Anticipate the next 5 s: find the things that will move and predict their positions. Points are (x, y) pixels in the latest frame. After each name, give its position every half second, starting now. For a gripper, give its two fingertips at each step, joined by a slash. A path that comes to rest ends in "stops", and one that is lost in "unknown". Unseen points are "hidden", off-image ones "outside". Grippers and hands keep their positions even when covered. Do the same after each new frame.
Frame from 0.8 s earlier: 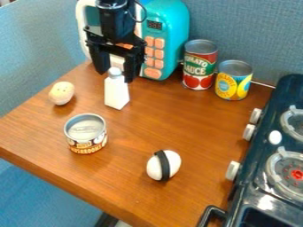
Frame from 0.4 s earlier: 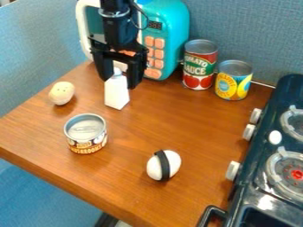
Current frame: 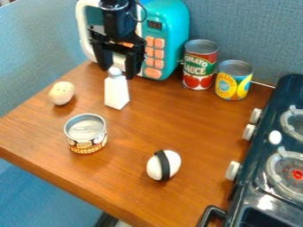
white salt shaker: (116, 90) (116, 90) (116, 90) (116, 90) (116, 90) (116, 89) (116, 89) (155, 91) (179, 112) (188, 123) (190, 124)
black robot gripper: (106, 69)/(130, 78) (104, 64)/(128, 72) (94, 61)/(118, 70) (94, 66)/(117, 74) (95, 70)/(118, 78) (98, 74)/(117, 80) (102, 76)/(115, 80) (142, 77)/(156, 82) (168, 95)/(181, 104) (179, 105)/(191, 116) (172, 115)/(195, 131)

